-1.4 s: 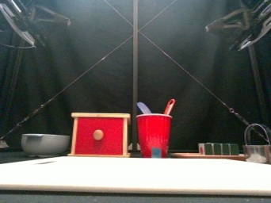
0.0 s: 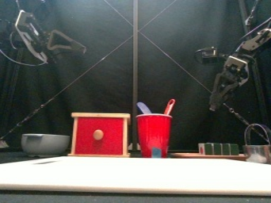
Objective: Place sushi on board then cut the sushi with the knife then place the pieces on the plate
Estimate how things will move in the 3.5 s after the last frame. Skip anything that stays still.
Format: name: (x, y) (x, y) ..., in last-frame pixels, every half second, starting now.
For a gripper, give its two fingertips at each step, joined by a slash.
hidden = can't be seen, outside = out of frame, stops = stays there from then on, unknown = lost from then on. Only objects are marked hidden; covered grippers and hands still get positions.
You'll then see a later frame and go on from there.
green toy sushi roll: (219, 149) (219, 149) (219, 149) (218, 149) (218, 145) (214, 128) (207, 122) (200, 117)
left gripper: (85, 49)/(83, 53) (86, 50)/(84, 54) (86, 52)/(84, 55) (86, 53)/(85, 56) (86, 55)/(84, 58) (85, 57)/(83, 60) (83, 60)/(82, 63) (82, 62)/(80, 66)
right gripper: (213, 110)/(211, 108) (217, 126)/(213, 124) (222, 142)/(216, 139) (225, 154)/(218, 152) (223, 151)/(219, 148) (216, 134)/(214, 131) (204, 125)/(210, 123) (193, 117)/(206, 114)

